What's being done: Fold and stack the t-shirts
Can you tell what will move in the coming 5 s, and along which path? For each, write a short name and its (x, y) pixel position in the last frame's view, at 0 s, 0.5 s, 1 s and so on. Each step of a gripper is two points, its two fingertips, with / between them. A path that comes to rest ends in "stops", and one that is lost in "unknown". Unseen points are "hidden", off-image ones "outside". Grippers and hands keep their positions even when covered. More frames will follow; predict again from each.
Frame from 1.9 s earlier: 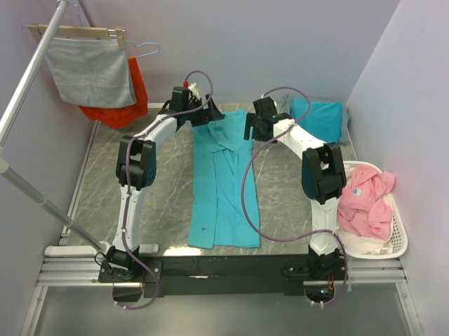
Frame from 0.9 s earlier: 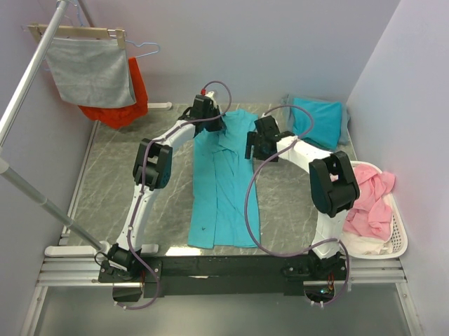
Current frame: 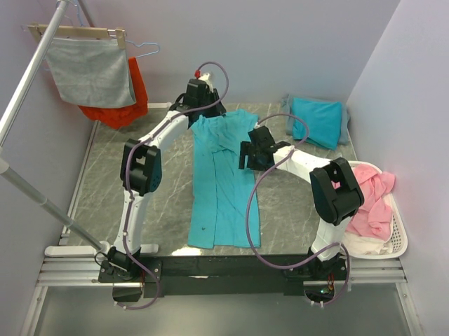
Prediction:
robot's left gripper: (222, 112)/(226, 112) (220, 133)/(222, 132) (217, 139)/(220, 139) (219, 139)/(219, 139) (218, 132)/(218, 132) (201, 142)/(220, 138) (197, 136)/(215, 132) (200, 135)/(215, 131) (201, 133)/(216, 130) (202, 129)/(218, 127) (207, 124)/(219, 123)

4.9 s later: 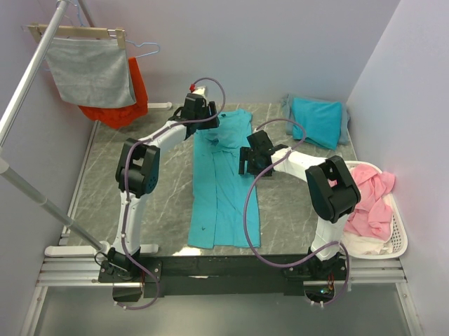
robot's left gripper: (207, 124)/(219, 122) (207, 131)/(219, 129) (210, 133)/(215, 132) (213, 121)/(213, 121) (191, 121)/(210, 119) (193, 129)/(212, 126) (194, 132)/(212, 129) (182, 136)/(202, 133) (202, 112)/(219, 109) (212, 138)/(225, 134) (206, 127)/(221, 124)
robot's right gripper: (241, 174)/(258, 175) (241, 174)/(258, 175) (241, 174)/(258, 175) (241, 174)/(258, 175) (241, 174)/(258, 175) (232, 160)/(249, 161) (224, 146)/(241, 147) (228, 150)/(245, 151) (233, 156)/(250, 157) (234, 162)/(251, 164) (229, 167)/(246, 168)

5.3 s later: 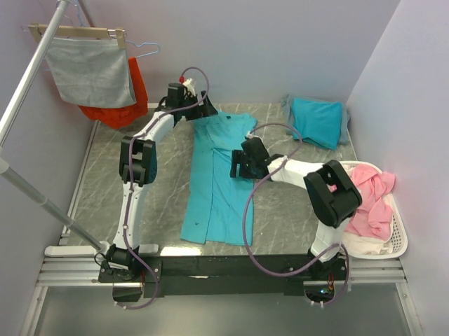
turquoise t-shirt: (220, 179) (220, 181) (220, 181) (220, 181) (220, 181) (220, 181) (219, 184) (215, 195) (215, 195) (215, 190) (215, 185)
robot's left gripper: (203, 117)/(217, 113) (216, 133)/(229, 131) (223, 152)/(237, 151) (222, 148)/(237, 146) (220, 147)/(236, 146) (202, 158)/(220, 157) (203, 194)/(222, 194) (186, 192)/(208, 190) (194, 135)/(212, 129) (206, 130)/(222, 126) (208, 123)/(222, 118)
robot's right gripper: (232, 174)/(249, 175) (236, 166)/(254, 167) (235, 171)/(254, 172) (234, 174)/(253, 175) (236, 174)/(254, 174) (226, 202)/(243, 199) (218, 221)/(234, 217) (226, 207)/(245, 203) (228, 144)/(246, 144) (222, 137)/(239, 138) (236, 123)/(251, 128)

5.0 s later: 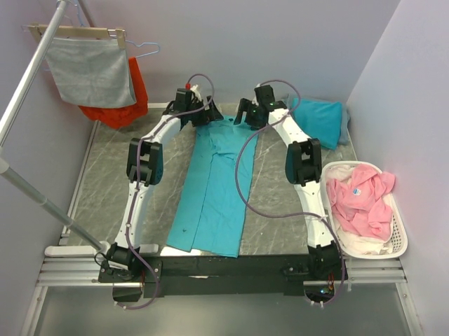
turquoise t-shirt: (215, 185) (215, 185) (215, 185) (215, 185) (216, 185) (216, 184) (216, 184) (218, 178) (221, 169) (221, 163) (221, 159)
robot's left gripper: (208, 123)/(222, 118) (209, 115)/(223, 111) (178, 128)/(197, 122) (163, 199)/(184, 190) (168, 230)/(185, 220) (169, 239)/(182, 231) (173, 238)/(173, 237) (178, 226)/(178, 226) (187, 198)/(187, 198) (193, 170)/(193, 170) (189, 167)/(189, 167)
robot's right gripper: (235, 124)/(250, 129) (235, 117)/(247, 121) (243, 113)/(260, 115) (240, 213)/(258, 214) (231, 243)/(250, 244) (224, 249)/(240, 250) (235, 250)/(235, 250) (232, 241)/(232, 241) (240, 207)/(240, 207) (241, 187)/(241, 187) (248, 180)/(248, 180)

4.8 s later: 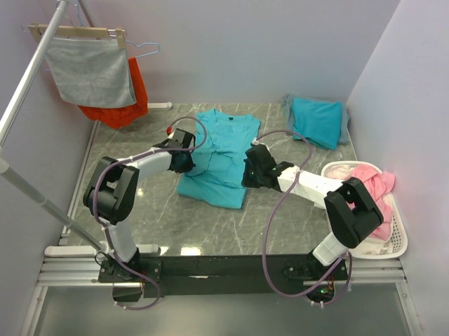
robot's left gripper: (189, 169)/(189, 169) (191, 161)/(191, 161) (179, 160)/(199, 154) (188, 147)/(207, 142) (199, 161)/(217, 157) (190, 153)/(208, 149) (175, 146)/(196, 140) (177, 177)/(197, 173) (183, 184)/(197, 181) (189, 189)/(189, 189) (195, 204)/(198, 203)
robot's right gripper: (243, 183)/(243, 183) (247, 172)/(247, 172) (248, 165)/(258, 167) (239, 159)/(253, 161) (230, 166)/(243, 169) (233, 163)/(247, 165) (238, 151)/(255, 153) (244, 187)/(260, 191) (239, 196)/(253, 200) (242, 195)/(242, 195) (247, 198)/(256, 200)

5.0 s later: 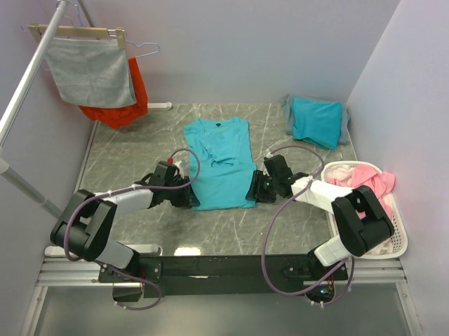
turquoise t-shirt: (221, 165) (221, 165) (220, 166) (222, 177) (224, 177) (224, 165) (222, 157) (222, 156) (222, 156) (222, 154) (219, 152)
robot's left gripper: (194, 204)/(199, 202) (193, 205)/(198, 203) (197, 207)/(197, 207) (196, 211)/(196, 211) (196, 190)/(196, 190) (197, 151)/(197, 151) (186, 136)/(204, 130) (190, 126)/(206, 121) (204, 144)/(218, 139) (205, 137)/(219, 132) (200, 135)/(213, 130)
robot's right gripper: (247, 197)/(257, 200) (246, 199)/(256, 201) (245, 202)/(245, 202) (248, 216)/(248, 216) (251, 197)/(251, 197) (249, 156)/(249, 156) (244, 133)/(254, 137) (235, 125)/(247, 127) (226, 136)/(238, 139) (229, 127)/(240, 130) (245, 128)/(256, 132)

